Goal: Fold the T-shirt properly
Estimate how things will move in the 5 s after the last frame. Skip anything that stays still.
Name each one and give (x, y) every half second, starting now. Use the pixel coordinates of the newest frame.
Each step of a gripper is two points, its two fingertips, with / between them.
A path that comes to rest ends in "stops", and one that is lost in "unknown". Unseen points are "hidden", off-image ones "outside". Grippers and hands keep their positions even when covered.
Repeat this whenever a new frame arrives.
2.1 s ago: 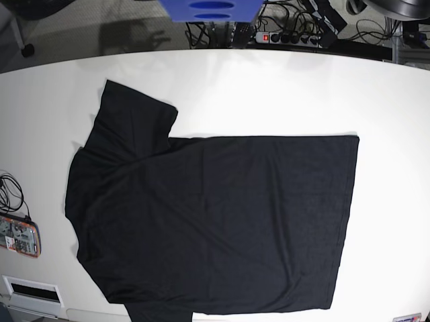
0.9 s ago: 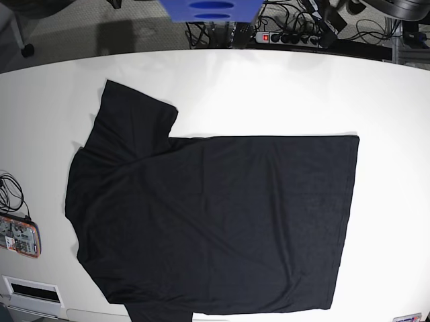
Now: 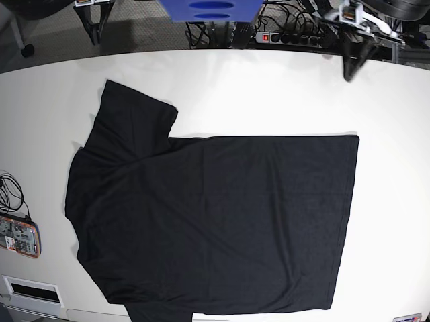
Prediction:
robot's left gripper: (347, 76)/(347, 76) (354, 93)/(354, 93) (365, 112)/(365, 112) (372, 137)/(372, 137) (364, 172)/(364, 172) (356, 175)/(356, 175) (348, 176)/(348, 176) (352, 176)/(342, 173) stops
robot's right gripper: (94, 43)/(94, 43) (91, 72)/(91, 72) (117, 102)/(117, 102) (110, 124)/(110, 124) (111, 121)/(110, 121) (93, 121)/(93, 121) (117, 115)/(116, 115) (150, 88)/(141, 102) (141, 93)/(135, 109) stops

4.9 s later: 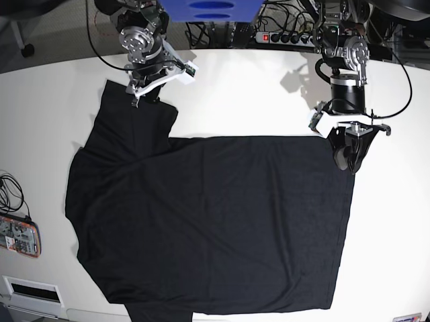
black T-shirt: (203, 215) (203, 215) (203, 215) (203, 215) (203, 215) (203, 215) (202, 215) (202, 215) (202, 214) (202, 218) (201, 228)
robot's left gripper: (352, 175)/(342, 171) (358, 175)/(348, 172) (356, 172)/(347, 168) (351, 161)/(346, 159) (361, 140)/(351, 127) (347, 143)/(342, 126) (350, 154)/(347, 138) (342, 147)/(342, 146) (330, 135)/(329, 134) (322, 161)/(322, 160) (331, 200)/(331, 199)
robot's right gripper: (143, 91)/(135, 106) (134, 96)/(125, 110) (129, 104)/(119, 116) (124, 106)/(123, 107) (124, 105)/(123, 106) (124, 105)/(124, 106) (125, 105)/(124, 105) (125, 105)/(125, 106) (127, 106)/(126, 107) (120, 136)/(119, 136) (111, 194)/(111, 194)

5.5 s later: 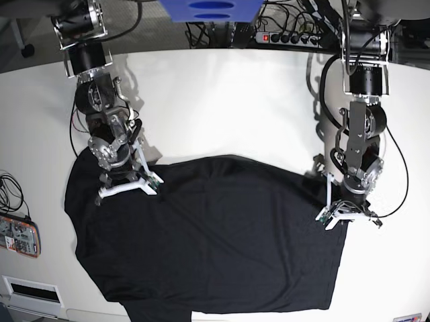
black T-shirt: (200, 237) (203, 246) stops
robot's left gripper: (341, 226)/(340, 225) (362, 237)/(362, 236) (351, 227)/(351, 227) (350, 229)/(350, 228) (347, 239)/(346, 238) (346, 238)/(346, 237) (347, 246)/(347, 245) (360, 258)/(348, 247) (341, 247)/(323, 243) (338, 233)/(321, 233) (338, 210)/(321, 211)
robot's right gripper: (110, 190)/(109, 191) (97, 206)/(96, 207) (95, 224)/(94, 224) (96, 233)/(95, 234) (100, 228)/(97, 230) (110, 236)/(83, 254) (118, 243)/(89, 261) (133, 250)/(99, 264) (134, 237)/(99, 240) (136, 215)/(103, 217) (141, 199)/(110, 197)

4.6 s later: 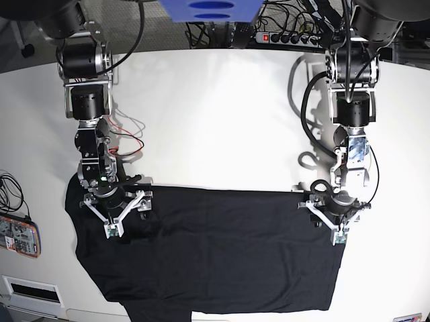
black T-shirt: (203, 248) (203, 247) (203, 244) (203, 238) (201, 230) (200, 227) (199, 227) (198, 225) (197, 221) (195, 217) (195, 215)
robot's left gripper: (338, 231)/(321, 231) (339, 208)/(322, 208) (340, 204)/(323, 204) (340, 189)/(324, 188) (340, 171)/(322, 170) (344, 209)/(326, 207) (338, 212)/(321, 210) (352, 195)/(335, 193) (363, 170)/(345, 167) (352, 230)/(334, 226) (329, 200)/(313, 197)
robot's right gripper: (137, 211)/(104, 212) (141, 197)/(110, 195) (142, 191)/(110, 189) (143, 172)/(111, 172) (147, 149)/(114, 151) (147, 150)/(114, 152) (147, 150)/(114, 152) (145, 146)/(112, 149) (145, 131)/(111, 136) stops

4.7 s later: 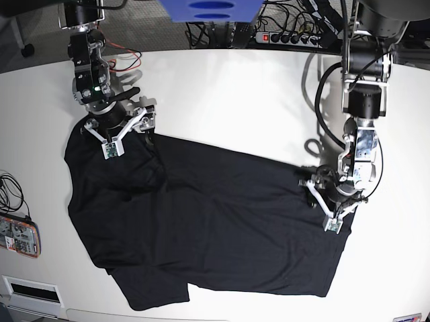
black T-shirt: (195, 215) (195, 215) (195, 215) (195, 216) (198, 212) (203, 203) (204, 190) (210, 170) (212, 161) (215, 153) (219, 147)
robot's left gripper: (329, 207)/(313, 203) (329, 197)/(313, 194) (331, 197)/(315, 192) (327, 194)/(311, 189) (325, 186)/(309, 181) (327, 163)/(311, 158) (323, 138)/(306, 133) (341, 110)/(324, 106) (340, 105)/(323, 101) (350, 88)/(332, 84) (371, 109)/(351, 106)
robot's right gripper: (145, 130)/(111, 136) (145, 130)/(111, 136) (145, 130)/(111, 136) (146, 141)/(113, 146) (147, 136)/(113, 141) (148, 127)/(114, 133) (151, 109)/(117, 116) (142, 96)/(107, 102) (145, 83)/(110, 91) (154, 79)/(119, 88) (155, 78)/(120, 88)

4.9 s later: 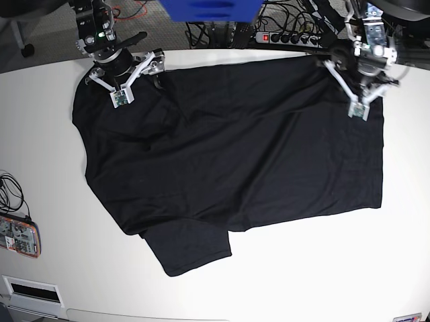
robot's left gripper: (359, 99)/(340, 94) (405, 151)/(385, 150) (419, 185)/(402, 185) (391, 205)/(376, 207) (388, 192)/(374, 194) (374, 197)/(364, 199) (370, 197)/(369, 198) (370, 197)/(369, 197) (369, 197)/(368, 197) (369, 198)/(368, 198) (368, 204)/(366, 204)
robot's right gripper: (155, 78)/(119, 88) (156, 100)/(119, 109) (154, 132)/(117, 141) (154, 133)/(116, 142) (152, 133)/(115, 142) (152, 132)/(115, 141) (143, 190)/(104, 199) (145, 233)/(112, 232) (157, 220)/(126, 221) (155, 221)/(153, 221) (160, 233)/(158, 233)

